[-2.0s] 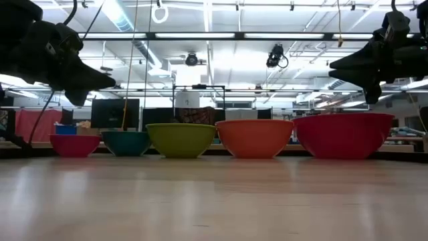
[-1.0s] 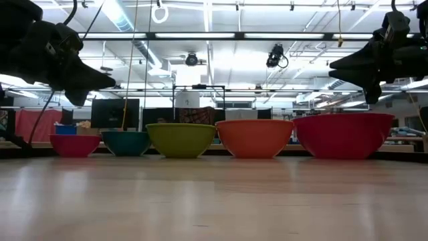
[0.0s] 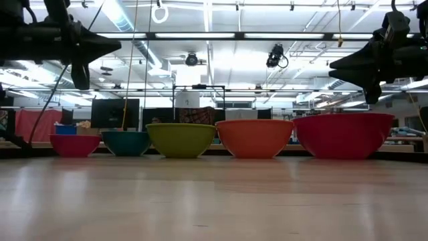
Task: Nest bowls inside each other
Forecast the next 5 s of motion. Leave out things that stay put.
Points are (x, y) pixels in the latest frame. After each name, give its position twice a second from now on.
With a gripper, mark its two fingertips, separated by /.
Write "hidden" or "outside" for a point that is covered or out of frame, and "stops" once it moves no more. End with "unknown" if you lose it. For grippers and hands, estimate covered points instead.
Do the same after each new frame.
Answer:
orange bowl: (255, 139) (255, 139) (255, 139) (255, 139) (255, 139) (249, 132) (238, 111) (245, 90) (277, 76) (328, 94) (340, 116)
lime green bowl: (181, 140) (181, 140) (181, 140) (181, 140) (181, 140) (176, 140) (169, 140) stops
robot's left gripper: (121, 44)/(121, 44) (120, 37)/(120, 37) (136, 48)/(136, 45) (140, 59)/(146, 46) (138, 64)/(144, 53) (139, 63)/(144, 52) (140, 62)/(145, 51) (141, 60)/(145, 49) (145, 64)/(151, 53) (162, 64)/(168, 55) (166, 62)/(171, 52)
robot's right gripper: (329, 69)/(329, 75) (334, 37)/(333, 45) (302, 47)/(304, 51) (275, 93)/(285, 101) (273, 117)/(286, 128) (272, 132)/(275, 135) (271, 128)/(272, 129) (258, 97)/(258, 98) (307, 77)/(308, 77) (369, 85)/(371, 85) (379, 106)/(380, 106)

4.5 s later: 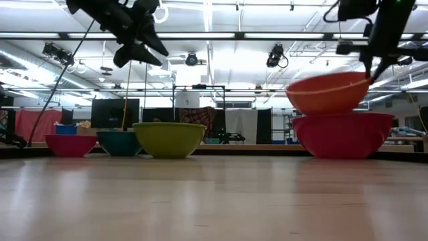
orange bowl: (328, 94) (340, 116) (342, 131) hidden hidden hidden hidden hidden hidden hidden hidden
lime green bowl: (169, 140) (169, 140) (169, 140) (169, 140) (169, 140) (169, 140) (169, 140) (169, 140) (169, 140) (175, 139) (187, 138)
robot's left gripper: (162, 64)/(168, 55) (166, 62)/(171, 52) (166, 62)/(172, 52) (166, 61)/(172, 50) (154, 73)/(160, 64) (149, 77)/(156, 69) (151, 72)/(156, 63) (155, 47)/(155, 35) (145, 49)/(146, 36) stops
robot's right gripper: (369, 85)/(371, 85) (379, 106)/(380, 106) (377, 118)/(382, 118) (370, 113)/(385, 113) (328, 90)/(342, 95) (264, 86)/(275, 95) (211, 91)/(223, 100) (209, 105)/(222, 114) (200, 119)/(216, 129) (202, 130)/(212, 136) (221, 133)/(222, 133)

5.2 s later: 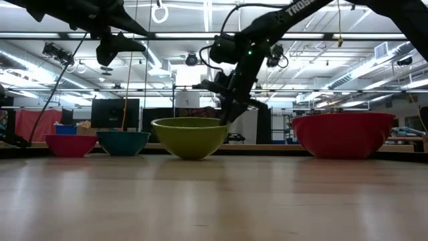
lime green bowl: (191, 138) (219, 123) (272, 92) (314, 104) hidden hidden hidden hidden hidden hidden hidden
teal bowl: (123, 143) (123, 143) (123, 143) (123, 143) (123, 143) (123, 143) (123, 143) (123, 143) (123, 143) (128, 143) (133, 143)
robot's left gripper: (145, 49)/(147, 36) (150, 55)/(152, 41) (164, 50)/(167, 36) (168, 59)/(172, 46) (171, 51)/(174, 37) (171, 51)/(174, 37) (170, 53)/(173, 38) (140, 87)/(148, 79) (118, 120)/(127, 119) (123, 139)/(129, 140) (162, 128)/(167, 124)
robot's right gripper: (223, 126)/(224, 126) (245, 106)/(245, 106) (294, 76)/(295, 76) (346, 85)/(347, 85) (369, 112)/(371, 112) (356, 115)/(366, 117) (351, 93)/(373, 97) (290, 73)/(304, 84) (240, 69)/(254, 80) (218, 59)/(231, 70) (220, 66)/(234, 77)

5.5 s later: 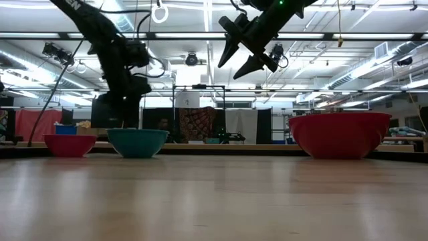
teal bowl: (138, 143) (138, 143) (140, 143) (167, 126) (192, 110) (207, 104) (215, 103) (258, 97) (307, 93) hidden hidden
robot's left gripper: (129, 123)/(136, 123) (119, 130)/(126, 128) (122, 143)/(125, 142) (153, 123)/(154, 123) (177, 114)/(178, 114) (191, 104)/(192, 103) (196, 99)/(206, 86) (193, 88)/(204, 69) (143, 98)/(155, 89) (129, 96)/(142, 88) (115, 102)/(127, 95)
robot's right gripper: (220, 67)/(234, 78) (218, 64)/(231, 75) (218, 65)/(232, 76) (212, 79)/(226, 89) (212, 89)/(224, 97) (226, 95)/(232, 97) (235, 101)/(236, 101) (275, 91)/(276, 91) (338, 95)/(339, 95) (356, 127)/(361, 127) (348, 111)/(366, 111)

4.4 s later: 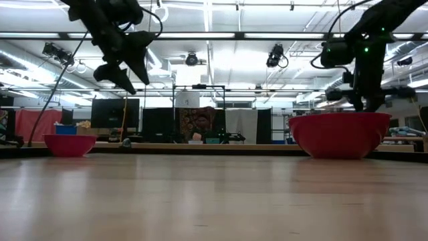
small pink bowl: (70, 145) (70, 145) (70, 145) (70, 145) (73, 145) (77, 145) (88, 145) (109, 146) (126, 142) (140, 136) (165, 125)
robot's left gripper: (135, 94)/(147, 85) (117, 101)/(129, 94) (109, 104)/(121, 97) (86, 121)/(92, 122) (83, 133)/(83, 137) (83, 139)/(84, 139) (111, 141)/(111, 141) (128, 127)/(129, 126) (109, 136)/(115, 135) (115, 142)/(116, 141) (151, 124)/(152, 124)
robot's right gripper: (361, 124)/(363, 124) (345, 117)/(360, 117) (340, 99)/(362, 100) (281, 61)/(293, 72) (270, 49)/(281, 60) (260, 53)/(272, 65) (256, 51)/(267, 64) (255, 51)/(267, 63) (254, 50)/(265, 62) (247, 54)/(259, 66) (229, 75)/(242, 86)

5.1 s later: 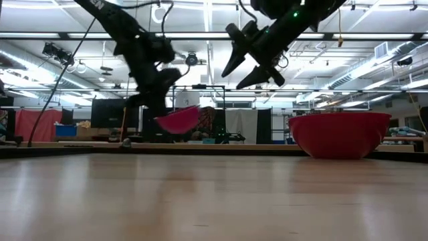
small pink bowl: (179, 120) (205, 107) (223, 91) (229, 92) (246, 94) (287, 96) (319, 98) hidden hidden hidden hidden
robot's left gripper: (164, 119)/(165, 119) (187, 109)/(188, 109) (204, 97)/(205, 96) (212, 89)/(215, 86) (210, 91)/(222, 77) (201, 73)/(211, 62) (207, 41)/(213, 33) (213, 31)/(218, 21) (206, 57)/(211, 45) (202, 38)/(206, 25) (200, 37)/(204, 23)
robot's right gripper: (224, 77)/(237, 88) (223, 79)/(235, 88) (227, 82)/(239, 87) (241, 89)/(241, 90) (249, 94)/(250, 94) (299, 91)/(300, 91) (343, 104)/(344, 105) (350, 122)/(351, 122) (340, 133)/(345, 134) (333, 118)/(347, 120) (330, 102)/(344, 104)

